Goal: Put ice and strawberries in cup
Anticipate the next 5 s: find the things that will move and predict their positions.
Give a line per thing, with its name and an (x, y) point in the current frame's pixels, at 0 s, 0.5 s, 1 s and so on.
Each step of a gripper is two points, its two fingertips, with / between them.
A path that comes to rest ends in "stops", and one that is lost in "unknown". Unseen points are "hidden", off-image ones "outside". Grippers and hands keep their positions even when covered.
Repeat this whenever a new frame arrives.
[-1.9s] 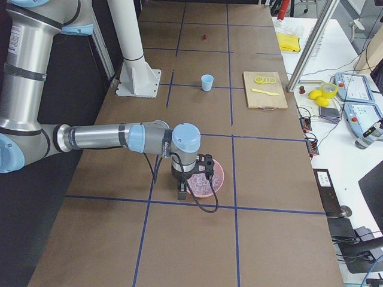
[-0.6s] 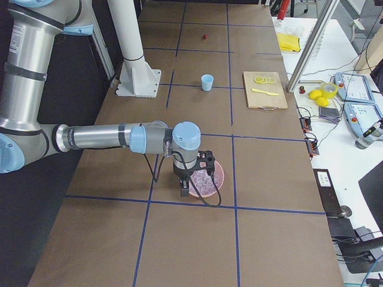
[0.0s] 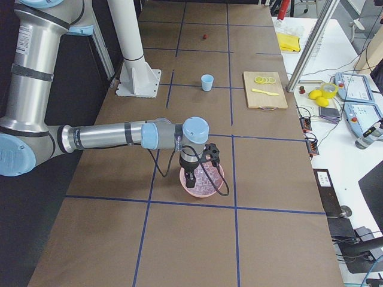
clear ice cube: (204, 187) (204, 187) (204, 187) (204, 187) (204, 187) (204, 187) (204, 187) (204, 185) (204, 184) (203, 174) (198, 150)
left gripper: (190, 188)/(191, 185) (197, 185)/(199, 182) (200, 187)/(203, 183) (202, 189)/(206, 186) (204, 190)/(207, 187) (203, 189)/(207, 187) (202, 188)/(206, 186) (202, 186)/(206, 185) (202, 185)/(206, 183) (201, 175)/(204, 173) (197, 151)/(200, 149)

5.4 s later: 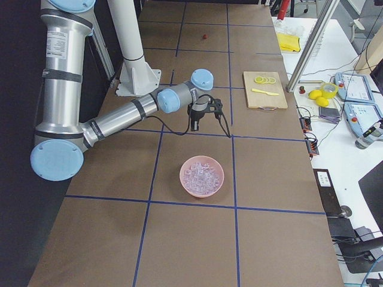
clear ice cube: (195, 130) (194, 90) (196, 84) (199, 81) (201, 78) hidden hidden hidden hidden hidden hidden
left gripper: (194, 130)/(196, 129) (193, 91)/(195, 90) (195, 84)/(197, 83) (197, 82)/(200, 80) (199, 79)/(202, 78) (200, 82)/(202, 81) (200, 87)/(203, 86) (198, 107)/(200, 105) (195, 133)/(196, 131) (195, 147)/(197, 145) (195, 162)/(197, 159)

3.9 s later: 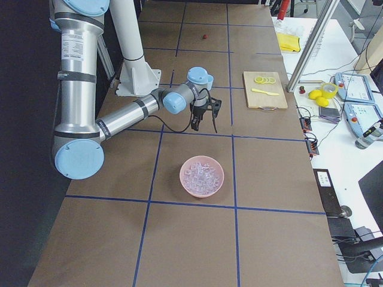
clear ice cube: (199, 176) (199, 176) (199, 176) (199, 176) (199, 176) (199, 176) (199, 176) (199, 176) (199, 176) (200, 173) (200, 161)
left gripper: (194, 130)/(196, 128) (195, 144)/(196, 142) (195, 159)/(197, 156) (195, 173)/(197, 170) (196, 175)/(198, 173) (198, 177)/(200, 174) (199, 178)/(200, 175) (198, 177)/(200, 175) (198, 176)/(200, 175) (199, 174)/(201, 172) (199, 162)/(202, 160)

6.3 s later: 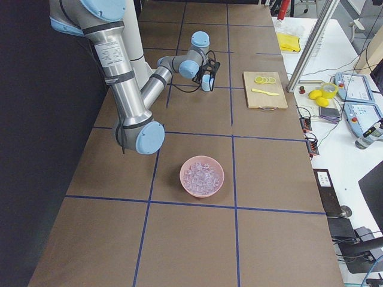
clear ice cube: (196, 82) (200, 78) (202, 76) (202, 78) hidden hidden hidden hidden hidden hidden hidden
left gripper: (195, 82)/(197, 81) (199, 78)/(201, 77) (201, 76)/(203, 75) (200, 79)/(203, 78) (202, 79)/(204, 77) (201, 91)/(203, 89) (198, 121)/(200, 118) (200, 152)/(202, 149) (201, 179)/(203, 175) (201, 187)/(203, 183) (202, 186)/(204, 183)

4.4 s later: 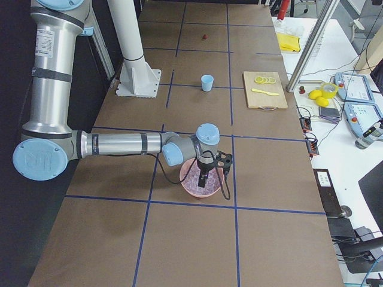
clear ice cube: hidden (202, 184) (203, 183) (202, 177) (201, 168) (200, 159) (197, 127) (197, 95) (201, 82) (204, 71) (204, 74)
left gripper: (201, 187)/(203, 184) (202, 186)/(204, 183) (202, 184)/(204, 182) (201, 178)/(204, 177) (200, 169)/(203, 168) (199, 160)/(202, 159) (196, 128)/(199, 127) (196, 96)/(199, 94) (199, 83)/(202, 82) (203, 71)/(205, 70) (202, 74)/(205, 73)

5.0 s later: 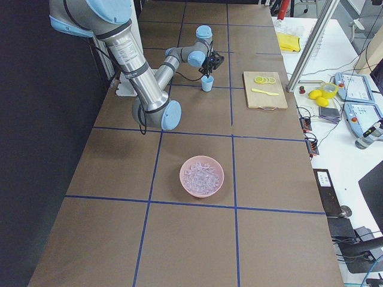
red strawberry: hidden hidden hidden (205, 36) (205, 36) (205, 36) (205, 36) (205, 36) (205, 36) (204, 40) (203, 49)
left gripper: (202, 74)/(205, 73) (199, 83)/(202, 82) (196, 92)/(199, 90) (193, 101)/(196, 99) (190, 115)/(193, 112) (187, 129)/(189, 126) (186, 137)/(187, 134) stops
right gripper: outside outside outside (203, 13)/(204, 11) (204, 22)/(205, 20) (205, 31)/(205, 29) (205, 37)/(206, 34) (205, 37)/(206, 35) (205, 38)/(205, 36) (204, 42)/(205, 40) (203, 50)/(203, 48)

